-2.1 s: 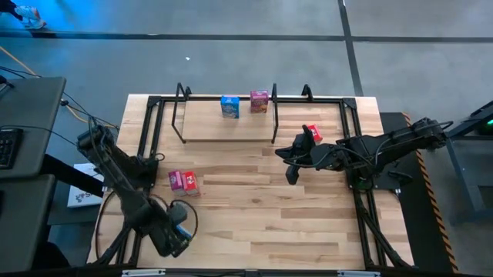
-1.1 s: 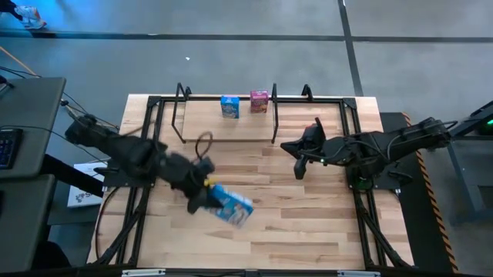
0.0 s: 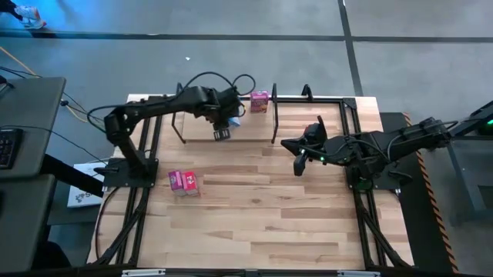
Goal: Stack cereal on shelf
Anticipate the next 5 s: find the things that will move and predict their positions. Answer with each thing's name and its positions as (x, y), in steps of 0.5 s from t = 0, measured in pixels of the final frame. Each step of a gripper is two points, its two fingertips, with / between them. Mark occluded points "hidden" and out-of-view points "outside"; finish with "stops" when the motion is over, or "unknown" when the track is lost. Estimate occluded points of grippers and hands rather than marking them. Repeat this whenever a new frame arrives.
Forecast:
robot's left gripper: (222, 117)/(224, 123) (223, 117)/(224, 123) (225, 117)/(225, 124) (226, 114)/(227, 124) (231, 105)/(231, 116) (242, 91)/(245, 101) (224, 126)/(224, 135) (203, 160)/(201, 172) (177, 181)/(170, 191) (181, 174)/(173, 184) (181, 176)/(170, 186)
robot's right gripper: (281, 142)/(281, 142) (281, 142)/(281, 142) (282, 141)/(282, 141) (282, 141)/(282, 141) (282, 141)/(282, 141) (283, 137)/(283, 137) (284, 134)/(284, 134) (280, 134)/(283, 129) (279, 131)/(284, 125) stops

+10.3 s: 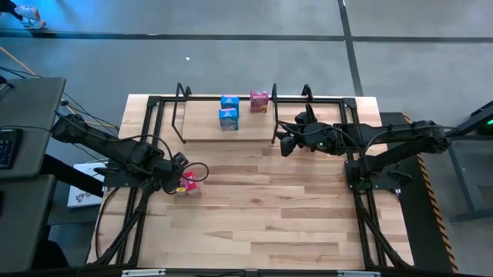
purple cereal box: (180, 183) (191, 173) (202, 164) (213, 154) (233, 154) (253, 155) (260, 157) (263, 154) (264, 154) (273, 160) (266, 153)
robot's left gripper: (180, 176)/(169, 184) (177, 176)/(170, 182) (172, 159)/(167, 167) (204, 147)/(203, 156) (238, 146)/(239, 155) (246, 146)/(248, 155) (252, 152)/(253, 161) (259, 149)/(259, 158) (259, 148)/(261, 157) (239, 137)/(241, 151) (222, 124)/(225, 135)
robot's right gripper: (275, 132)/(282, 127) (275, 132)/(282, 127) (275, 131)/(282, 127) (269, 129)/(275, 124) (264, 147)/(265, 139) (265, 162)/(264, 146) (262, 162)/(262, 146) (261, 163)/(261, 149) (261, 160)/(261, 155) (274, 163)/(275, 158) (260, 160)/(262, 157)

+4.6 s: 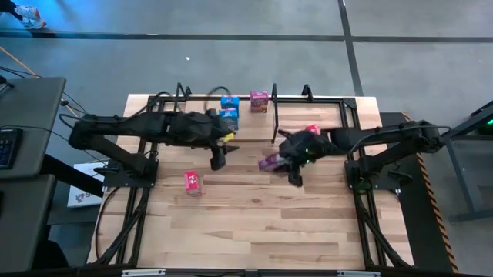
purple cereal box: (275, 162) (263, 151) (251, 134) (255, 124) (253, 124) (252, 127) stops
robot's left gripper: (236, 134)/(239, 147) (220, 123)/(222, 133) (216, 120)/(219, 130) (217, 120)/(218, 130) (217, 120)/(219, 130) (217, 120)/(219, 130) (217, 120)/(219, 130) (218, 120)/(220, 130) (221, 122)/(224, 132) stops
robot's right gripper: (275, 169)/(275, 164) (259, 153)/(261, 150) (245, 133)/(249, 131) (251, 125)/(255, 125) (251, 124)/(255, 123) (245, 127)/(254, 124) (244, 127)/(254, 124) (244, 129)/(253, 125) (247, 128)/(256, 124) (248, 124)/(256, 118) (245, 127)/(254, 120)

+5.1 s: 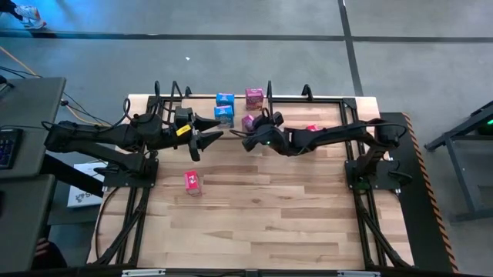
robot's left gripper: (221, 122)/(224, 132) (221, 122)/(223, 132) (220, 119)/(223, 129) (220, 118)/(223, 128) (220, 118)/(223, 128) (220, 118)/(223, 128) (220, 118)/(223, 128) (220, 118)/(223, 128) (218, 113)/(221, 122) (216, 110)/(218, 119) (216, 110)/(218, 119)
robot's right gripper: (246, 125)/(254, 119) (248, 125)/(255, 118) (258, 150)/(258, 150) (246, 143)/(246, 143) (247, 135)/(247, 135) (252, 130)/(252, 130) (250, 131)/(250, 131) (248, 135)/(248, 135) (246, 148)/(246, 148) (246, 140)/(246, 140) (251, 133)/(251, 133)

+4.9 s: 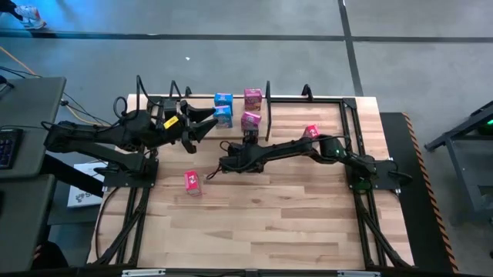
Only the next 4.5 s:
robot's left gripper: (216, 110)/(218, 119) (216, 110)/(218, 120) (210, 111)/(213, 121) (211, 128)/(212, 139) (214, 154)/(214, 166) (195, 178)/(187, 192) (197, 181)/(184, 190) (200, 178)/(186, 186) (194, 179)/(180, 185) (200, 176)/(187, 183)
robot's right gripper: (250, 135)/(250, 135) (254, 129)/(254, 129) (254, 138)/(254, 138) (268, 163)/(268, 163) (270, 153)/(273, 150) (266, 154)/(273, 146) (268, 153)/(276, 146) stops

